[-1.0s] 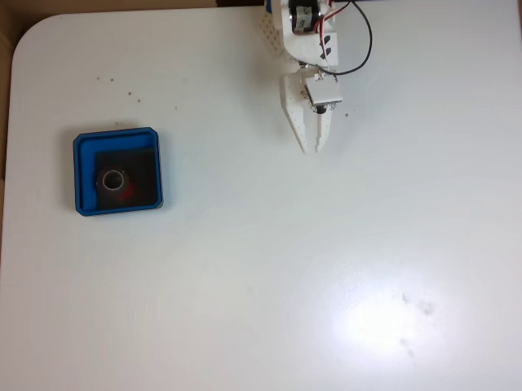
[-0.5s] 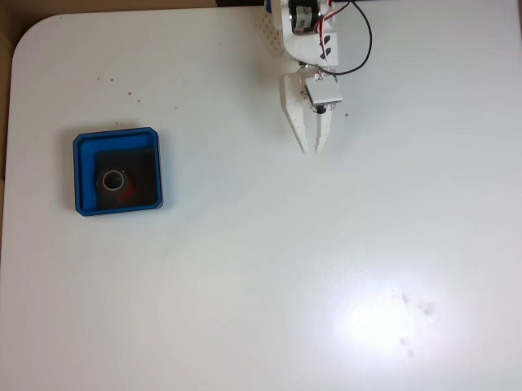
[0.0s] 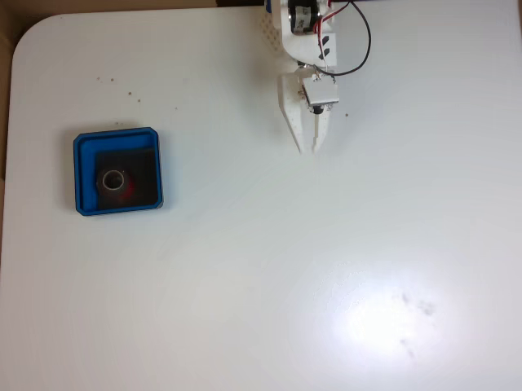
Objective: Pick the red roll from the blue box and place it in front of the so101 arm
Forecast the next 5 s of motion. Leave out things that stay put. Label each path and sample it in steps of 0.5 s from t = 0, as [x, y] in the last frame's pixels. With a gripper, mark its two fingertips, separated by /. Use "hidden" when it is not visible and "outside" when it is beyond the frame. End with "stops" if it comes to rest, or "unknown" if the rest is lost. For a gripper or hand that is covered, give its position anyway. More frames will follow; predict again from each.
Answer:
red tape roll: [115, 183] [115, 183] [115, 183] [115, 183] [115, 183] [115, 183] [115, 183] [115, 183] [114, 181] [113, 177] [112, 173]
gripper: [312, 154]/[312, 153] [192, 118]/[192, 119] [155, 126]/[156, 126] [101, 160]/[103, 160] [95, 154]/[123, 161] [92, 160]/[121, 164] [87, 160]/[115, 163] [93, 163]/[120, 166] [92, 168]/[119, 170] [97, 169]/[123, 171] [98, 169]/[99, 169]

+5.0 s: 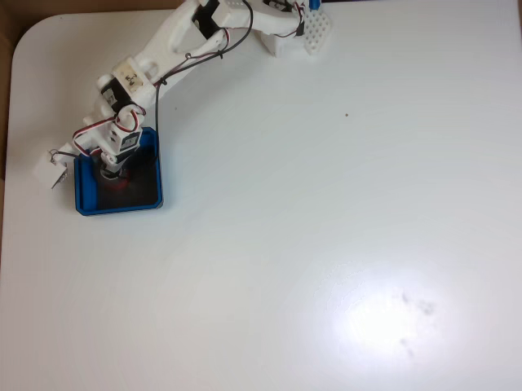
red tape roll: [112, 173] [172, 169] [232, 165] [276, 163] [294, 164] [298, 167] [294, 176] stops
gripper: [98, 169]/[99, 169] [84, 177]/[85, 178] [164, 183]/[165, 183] [280, 166]/[281, 165] [283, 177]/[284, 176] [283, 181]/[284, 180] [283, 182]/[286, 178] [282, 179]/[285, 176] [283, 157]/[287, 155] [285, 153]/[288, 153] [303, 153]/[306, 152]

